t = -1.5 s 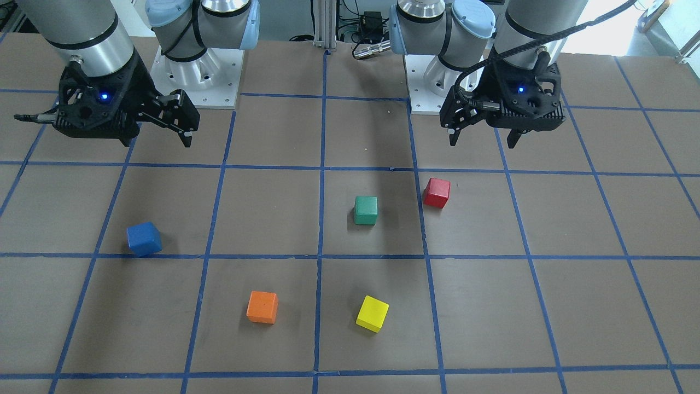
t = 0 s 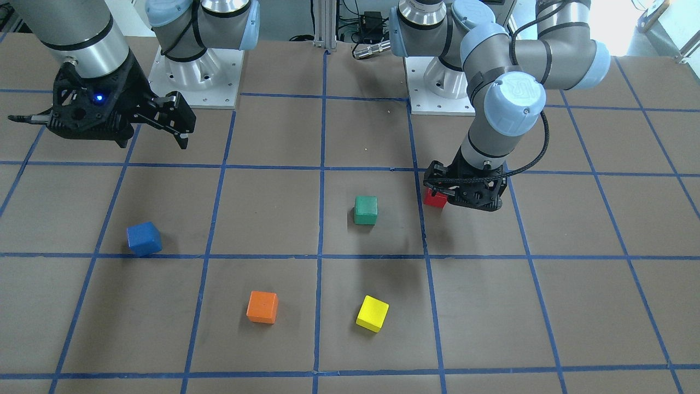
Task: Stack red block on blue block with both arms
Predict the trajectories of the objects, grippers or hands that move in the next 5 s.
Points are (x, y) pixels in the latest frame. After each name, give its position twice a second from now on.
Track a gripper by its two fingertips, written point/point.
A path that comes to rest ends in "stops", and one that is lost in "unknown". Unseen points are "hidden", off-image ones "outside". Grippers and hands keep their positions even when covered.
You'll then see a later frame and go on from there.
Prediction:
red block: (436, 193) (437, 197) (438, 201) (439, 206) (395, 218) (357, 232) (318, 247) (318, 252) stops
robot's left gripper: (475, 199)/(435, 192) (457, 195)/(422, 187) (453, 195)/(420, 188) (450, 206)/(428, 202) (407, 218)/(383, 214) (346, 229)/(322, 227) (331, 247)/(308, 244) (341, 252)/(302, 248) (370, 241)/(324, 236) (447, 194)/(395, 184) (493, 164)/(439, 156)
robot's right gripper: (184, 145)/(129, 144) (183, 145)/(127, 144) (182, 146)/(127, 145) (182, 146)/(127, 145) (182, 146)/(127, 145) (182, 146)/(127, 145) (182, 146)/(127, 145) (184, 144)/(129, 143) (187, 147)/(133, 146) (208, 184)/(156, 183) (270, 223)/(221, 228)

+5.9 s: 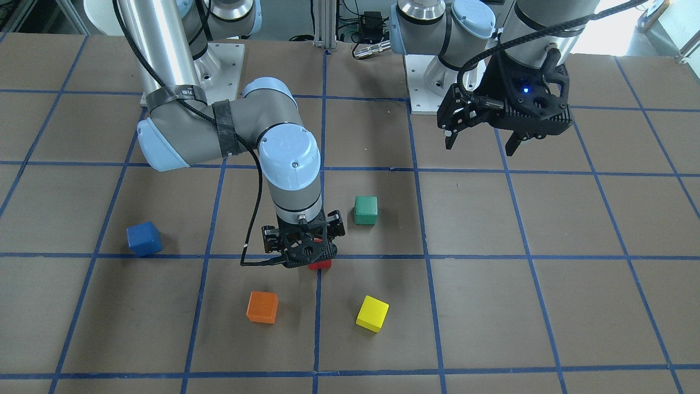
red block: (318, 254) (318, 254) (318, 254) (293, 251) (261, 247) (229, 243) (187, 233) (142, 221) (136, 223) stops
robot's right gripper: (327, 242)/(285, 251) (335, 245)/(295, 254) (335, 247)/(296, 255) (329, 250)/(303, 254) (321, 245)/(297, 249) (258, 239)/(231, 239) (189, 222)/(161, 223) (141, 217)/(114, 222) (140, 219)/(113, 225) (149, 223)/(123, 229) (149, 224)/(124, 231)

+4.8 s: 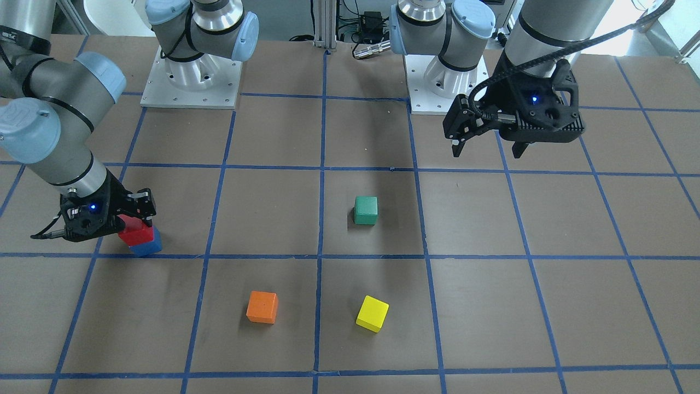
robot's right gripper: (149, 224)/(124, 230) (149, 224)/(124, 231) (150, 224)/(125, 230) (154, 220)/(113, 230) (140, 210)/(94, 220) (112, 176)/(58, 185) (154, 169)/(98, 171) (182, 165)/(127, 165) (195, 154)/(141, 153) (191, 155)/(138, 151) (189, 155)/(136, 151)

